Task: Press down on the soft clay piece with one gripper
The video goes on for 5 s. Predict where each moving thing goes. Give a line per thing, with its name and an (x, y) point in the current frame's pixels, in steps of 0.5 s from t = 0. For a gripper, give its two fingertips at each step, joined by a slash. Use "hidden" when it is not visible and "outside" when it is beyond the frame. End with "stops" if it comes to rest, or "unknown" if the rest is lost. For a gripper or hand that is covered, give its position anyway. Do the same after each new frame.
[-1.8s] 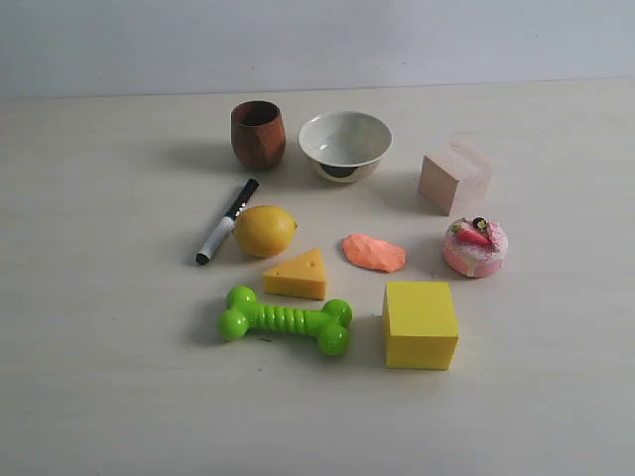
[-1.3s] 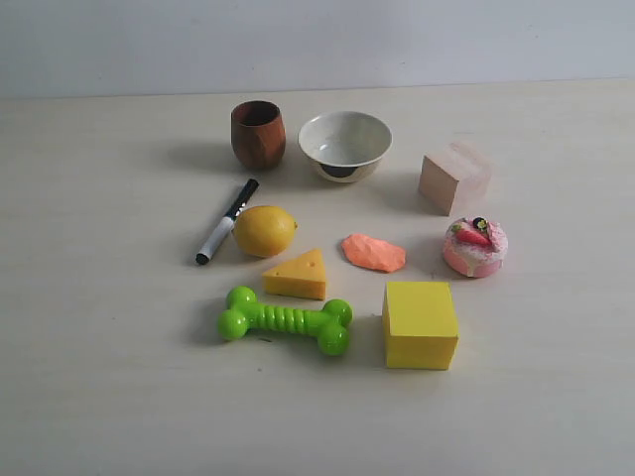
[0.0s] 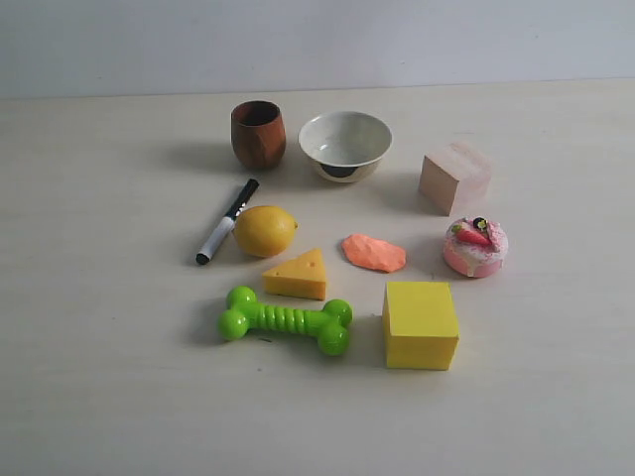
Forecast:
robot's right gripper: outside outside outside (538, 10)/(538, 10) (462, 108)/(462, 108) (415, 178)/(416, 178) (376, 177)/(376, 177) (374, 209)/(375, 209) (377, 226)/(377, 226) (373, 243)/(373, 243) (369, 243)/(370, 243)

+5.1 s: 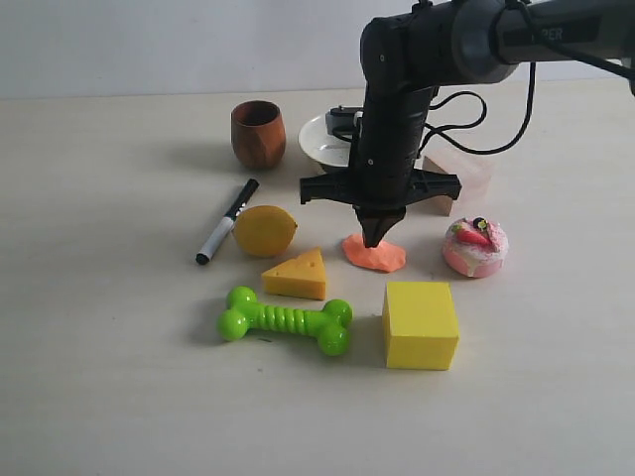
robot's right gripper: (369, 242)/(369, 242) (367, 252)/(368, 252) (365, 259)/(366, 259) (365, 264)/(366, 264) (366, 251)/(367, 251) (364, 240)/(365, 240) (356, 242)/(374, 241) (351, 241)/(374, 240) (350, 230)/(371, 229) (366, 174)/(366, 174) (494, 180)/(495, 180)

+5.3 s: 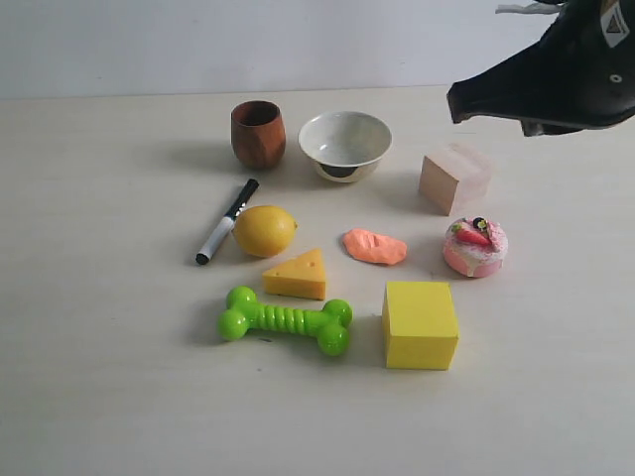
robot's right gripper: (528, 124)/(529, 124) outside outside outside outside outside outside outside stops

